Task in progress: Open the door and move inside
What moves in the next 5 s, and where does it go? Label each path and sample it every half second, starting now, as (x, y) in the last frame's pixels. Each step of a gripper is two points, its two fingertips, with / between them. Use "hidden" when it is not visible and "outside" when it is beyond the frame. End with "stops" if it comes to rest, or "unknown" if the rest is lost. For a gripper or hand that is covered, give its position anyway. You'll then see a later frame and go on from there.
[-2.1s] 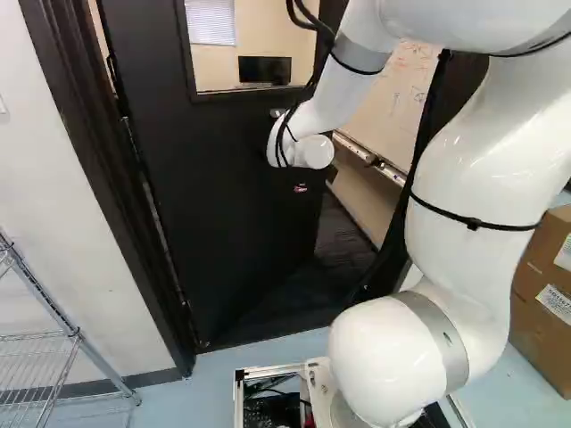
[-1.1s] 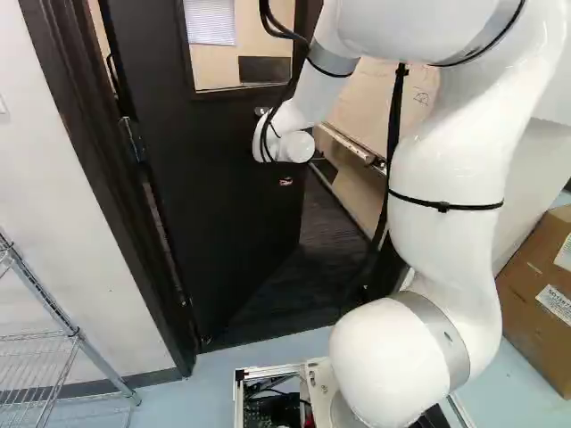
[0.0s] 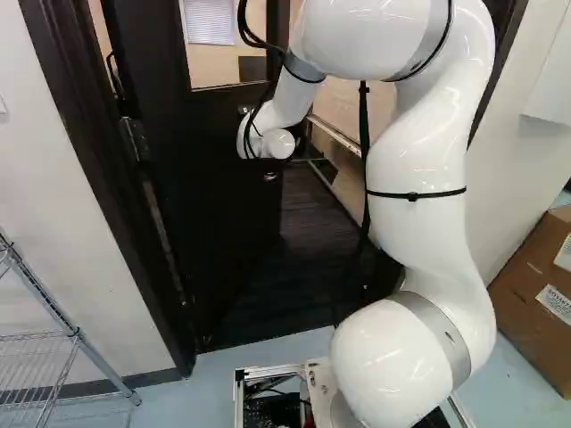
dark door with window: (209, 147) (203, 147) (197, 147) (191, 147) (186, 147) (180, 147) (174, 147) (171, 147) (168, 147) stops
robot's right gripper: (237, 147)/(267, 146) (230, 145)/(261, 144) (224, 144)/(254, 142) (216, 144)/(246, 142) (208, 144)/(238, 142) (200, 144)/(230, 142) (192, 145)/(223, 142) (185, 145)/(217, 142) (185, 145)/(217, 142) (197, 145)/(228, 142) (210, 144)/(240, 142)

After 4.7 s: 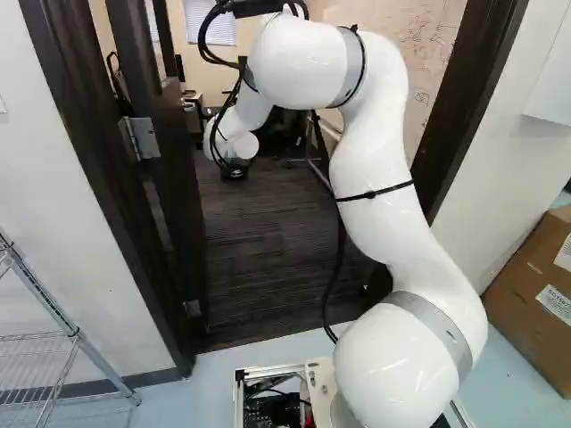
robot's right gripper: (202, 144)/(233, 142) (216, 144)/(246, 142) (232, 143)/(261, 144) (243, 143)/(273, 145) (252, 144)/(282, 145) (258, 144)/(287, 145) (261, 145)/(291, 147) (267, 149)/(298, 150) (276, 158)/(309, 158) (285, 171)/(320, 170) (291, 183)/(328, 182)

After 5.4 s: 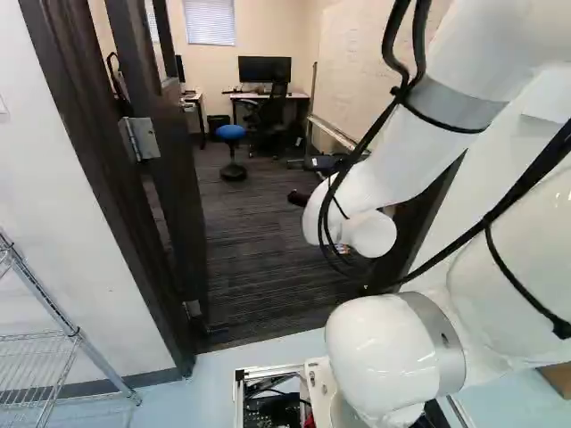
dark door with window: (165, 147) (164, 148) (162, 150) (157, 154) (151, 159) (140, 168) (127, 178) (111, 192) (94, 209) (84, 228) (76, 243)

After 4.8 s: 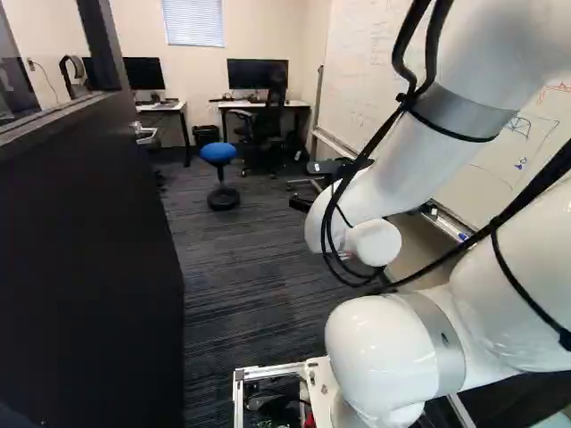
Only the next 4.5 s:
dark door with window: (79, 239) (71, 249) (64, 262) (59, 277) (54, 307) (47, 348) (38, 383) (31, 400) hidden hidden

